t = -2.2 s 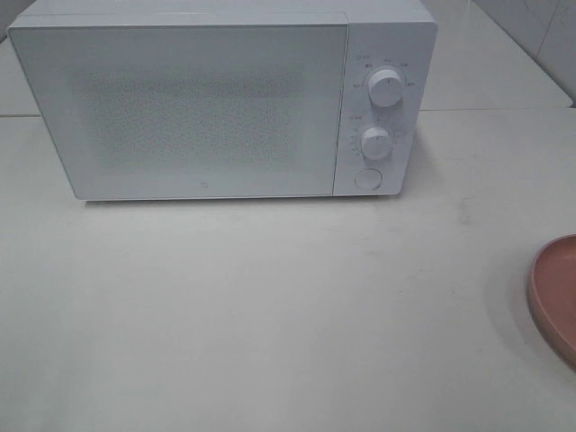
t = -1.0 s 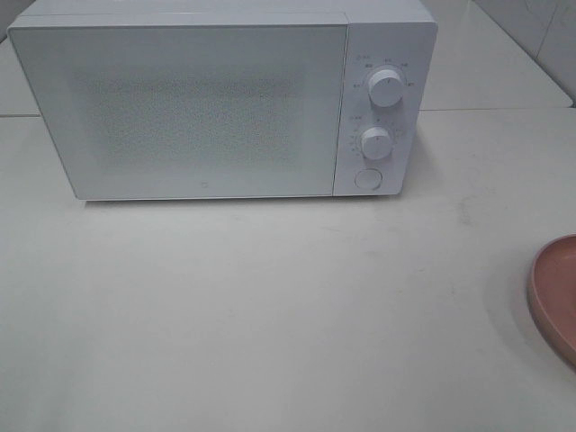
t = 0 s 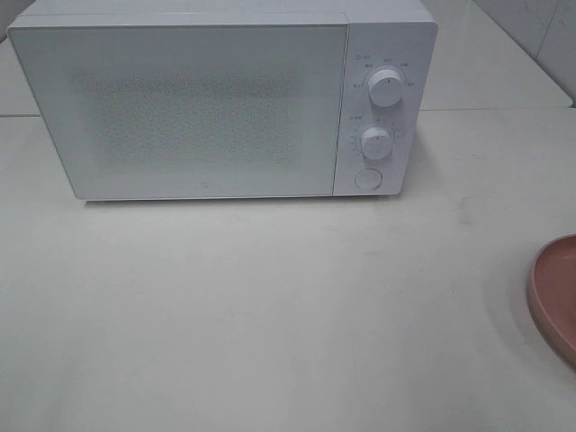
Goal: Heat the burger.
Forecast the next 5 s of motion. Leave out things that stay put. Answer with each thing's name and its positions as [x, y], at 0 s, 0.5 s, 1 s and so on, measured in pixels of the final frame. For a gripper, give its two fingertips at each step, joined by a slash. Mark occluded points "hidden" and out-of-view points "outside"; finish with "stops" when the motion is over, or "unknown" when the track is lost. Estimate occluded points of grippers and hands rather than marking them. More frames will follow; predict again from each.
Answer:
black robot gripper: outside outside [536, 128]/[539, 117] [503, 133]/[508, 122] [455, 148]/[462, 140] [419, 167]/[427, 162] [395, 179]/[403, 176] [390, 183]/[396, 179] [403, 193]/[405, 187] [406, 198]/[405, 190] [394, 195]/[393, 187]

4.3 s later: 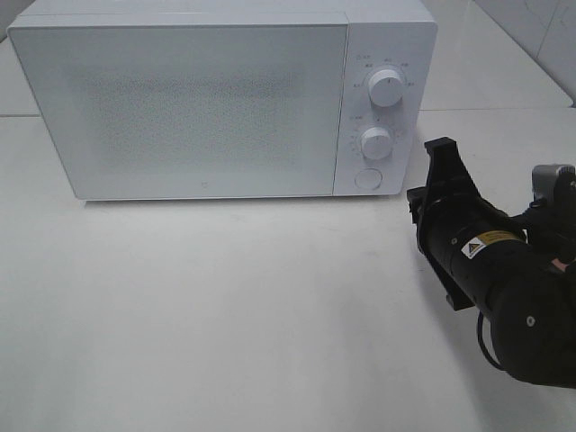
white microwave door: [189, 110] [189, 110] [189, 110] [189, 110] [189, 110] [189, 110] [189, 110] [164, 159] [128, 193] [121, 198] [121, 198]
black robot gripper: [411, 200]/[410, 192] [399, 197]/[398, 189] [387, 193]/[386, 186] [374, 190]/[373, 183] [366, 185]/[366, 178] [364, 182]/[364, 175] [363, 180]/[363, 174] [363, 180]/[363, 174] [365, 178]/[365, 171] [369, 189]/[368, 182] [358, 218]/[355, 212]

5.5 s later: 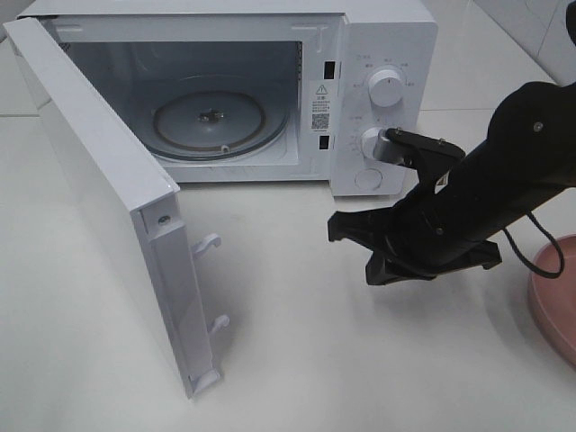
pink plate: [565, 301] [565, 301] [565, 301] [565, 301] [565, 301] [565, 301] [566, 300] [570, 299] [573, 288] [574, 283] hidden
black robot gripper: [372, 282]/[370, 274] [464, 307]/[474, 301] [501, 302]/[553, 293] [506, 316]/[574, 298] [493, 331]/[574, 310] [502, 337]/[571, 318] [520, 336]/[563, 322] [544, 333]/[556, 323] [556, 326]/[566, 317] [557, 326]/[567, 317] [568, 328]/[574, 319]

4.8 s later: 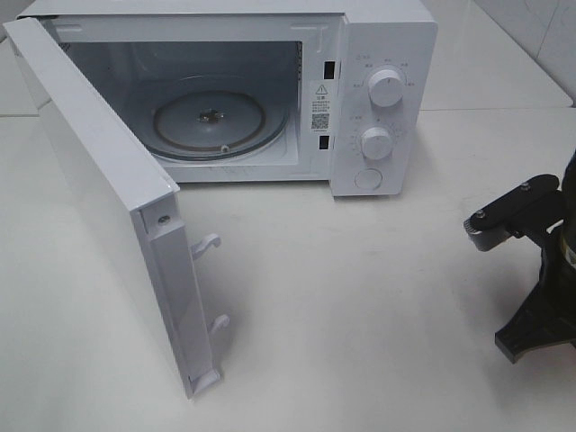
pink plate: hidden [565, 261] [551, 257] [515, 244] [464, 236] [420, 235] [396, 237] [372, 239] [352, 211] [315, 195] [279, 179]
burger: hidden [572, 239] [556, 216] [509, 197] [443, 194] [390, 195] [365, 200] [340, 205] [325, 175] [288, 164] [254, 150]
black robot gripper: [567, 328]/[574, 320] [570, 328]/[574, 318] [560, 325]/[565, 314] [537, 310]/[541, 297] [504, 295]/[507, 282] [477, 289]/[479, 276] [465, 288]/[467, 274] [454, 286]/[455, 273] [430, 251]/[432, 239] [385, 230]/[387, 218] [343, 208]/[345, 197]

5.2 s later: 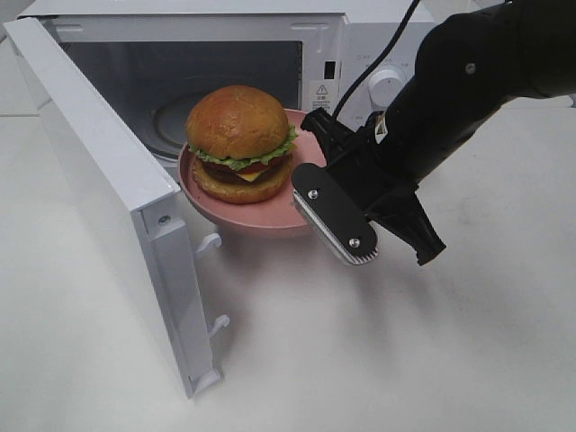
pink plate: [265, 172] [234, 165] [218, 141] [212, 123] [218, 116] [220, 113] [216, 113] stops
burger: [240, 144] [212, 140] [200, 113] [195, 96] [201, 90] [202, 87] [198, 87] [193, 87] stops
black robot gripper: [327, 200]/[328, 188] [291, 188]/[292, 176] [265, 164]/[267, 153] [247, 146]/[249, 136] [240, 142]/[242, 131] [235, 140]/[237, 129] [232, 140]/[234, 129] [229, 140]/[231, 129] [233, 154]/[231, 118] [245, 171]/[240, 104] [260, 179]/[262, 103]

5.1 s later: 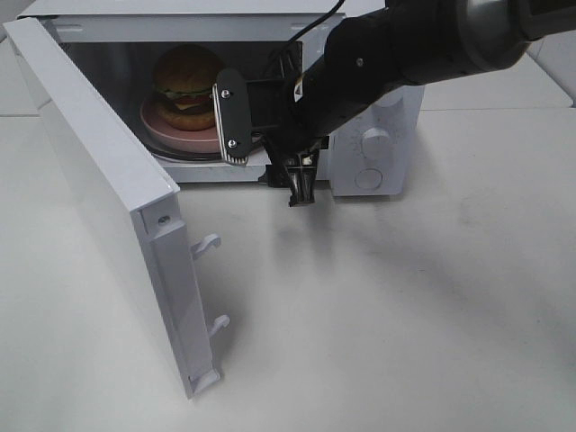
black robot gripper: [263, 180]/[266, 104] [294, 206]/[298, 129] [336, 229]/[349, 153] [417, 265]/[439, 196] [500, 296]/[531, 236] outside outside outside outside outside outside

